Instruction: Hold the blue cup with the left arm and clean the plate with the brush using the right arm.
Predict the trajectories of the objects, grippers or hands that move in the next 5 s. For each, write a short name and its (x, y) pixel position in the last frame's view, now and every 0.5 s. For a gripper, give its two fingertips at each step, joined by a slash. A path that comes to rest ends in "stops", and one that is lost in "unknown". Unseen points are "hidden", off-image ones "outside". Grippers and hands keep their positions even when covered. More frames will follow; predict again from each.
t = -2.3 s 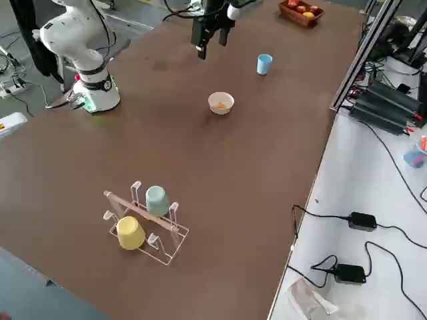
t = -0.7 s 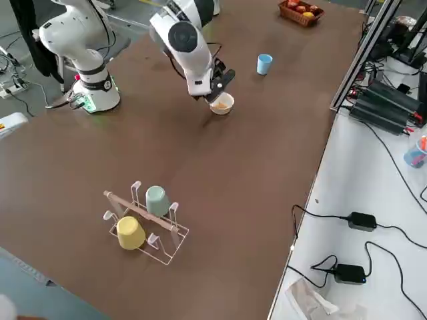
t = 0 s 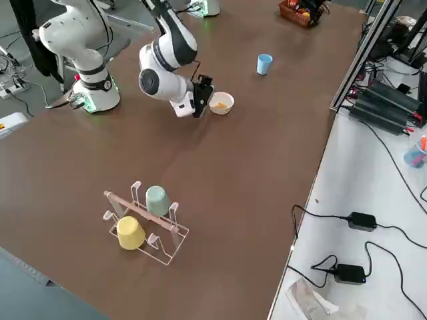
robot's left gripper: (295, 14)/(306, 25) (284, 32)/(296, 41) (271, 45)/(282, 54) (265, 50)/(277, 59) (263, 54)/(276, 62) (260, 58)/(273, 65) (256, 60)/(269, 68) stops
robot's right gripper: (203, 106)/(212, 87) (206, 110)/(212, 91) (202, 117)/(208, 98) (204, 118)/(209, 101) (210, 114)/(215, 99) (212, 109)/(216, 98) (214, 108)/(217, 98) (215, 108)/(218, 99) stops

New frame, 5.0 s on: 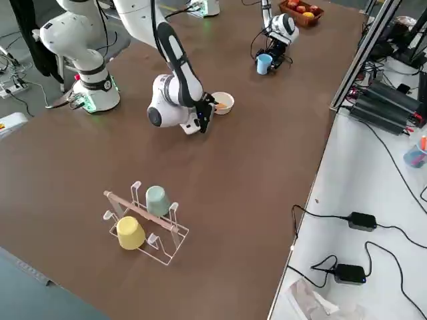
orange brush with white bristles: (219, 106) (219, 106) (219, 105) (218, 105) (222, 97) (227, 85) (233, 73) (242, 56) (247, 46) (251, 43) (254, 39)
robot's right gripper: (215, 108)/(217, 102) (216, 107)/(217, 103) (216, 106)/(216, 105) (216, 106)/(216, 105) (220, 102)/(220, 101) (221, 96)/(221, 95) (229, 75)/(229, 74) (241, 51)/(242, 50) (248, 29)/(249, 28) (250, 29)/(251, 28) (256, 27)/(256, 26)

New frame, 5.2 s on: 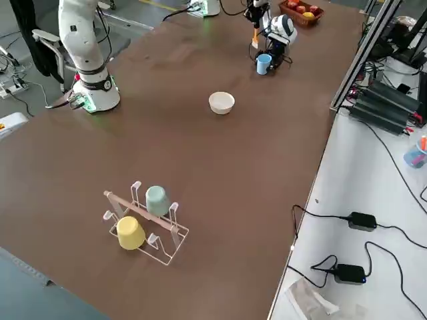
orange brush with white bristles: (255, 38) (260, 42) (265, 46) (267, 49) (267, 51) (266, 52) (265, 50) (265, 49) (264, 52) (264, 55) (263, 57)
robot's right gripper: (257, 28)/(257, 28) (261, 31)/(261, 30) (265, 34)/(266, 34) (268, 38)/(269, 38) (267, 41)/(268, 41) (267, 41)/(267, 40) (266, 40)/(266, 39) (265, 39)/(266, 39) (264, 42)/(265, 42) (264, 45)/(265, 44) (263, 48)/(264, 48)

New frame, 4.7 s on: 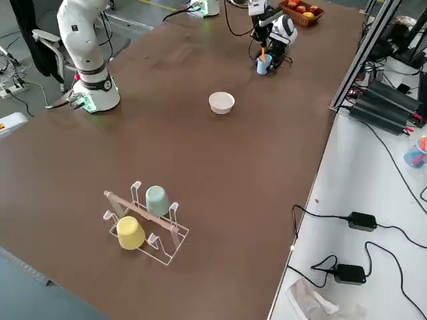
robot's right gripper: (264, 46)/(264, 46) (263, 49)/(264, 48) (262, 51)/(263, 51) (263, 51)/(264, 50) (266, 50)/(267, 49) (266, 51)/(267, 51) stops

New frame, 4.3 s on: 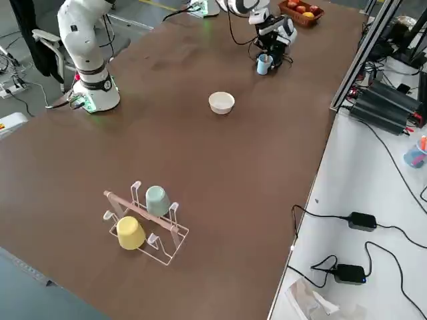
orange brush with white bristles: (265, 63) (264, 62) (263, 61) (265, 56) (266, 50) (264, 46) (263, 43) (256, 50) (249, 61) (242, 71) (236, 77)
robot's left gripper: (258, 63)/(269, 68) (259, 63)/(268, 68) (259, 63)/(268, 68) (259, 63)/(268, 68) (258, 62)/(270, 68) (258, 61)/(272, 68) (261, 58)/(274, 65) (261, 56)/(275, 62) (274, 45)/(287, 51) (283, 26)/(295, 34) (289, 9)/(300, 19)
robot's right gripper: (269, 55)/(270, 54) (267, 55)/(267, 54) (266, 53)/(267, 52) (268, 48)/(268, 48) (268, 41)/(269, 40) (269, 32)/(270, 32) (268, 32)/(269, 32) (266, 39)/(267, 39) (257, 50)/(258, 50) (249, 63)/(250, 62) (241, 72)/(242, 71)

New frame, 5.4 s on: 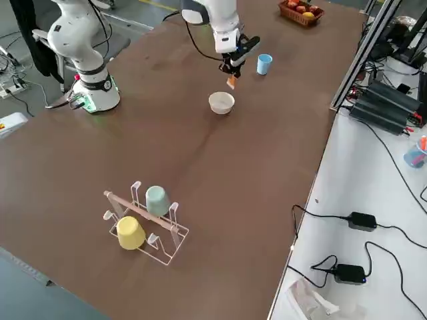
orange brush with white bristles: (232, 81) (229, 82) (226, 84) (224, 90) (223, 96) (222, 98) (221, 99) (221, 100) (221, 101) (221, 102) (221, 104)
robot's left gripper: outside/(306, 2) outside outside outside outside outside outside stops
robot's right gripper: (237, 76)/(238, 76) (233, 79)/(233, 79) (229, 83)/(229, 82) (227, 88)/(228, 87) (227, 93)/(228, 92) (226, 95)/(227, 94) (225, 97)/(225, 96) (224, 99)/(224, 98) (224, 99)/(225, 97) (223, 102)/(226, 95) (221, 105)/(227, 93)

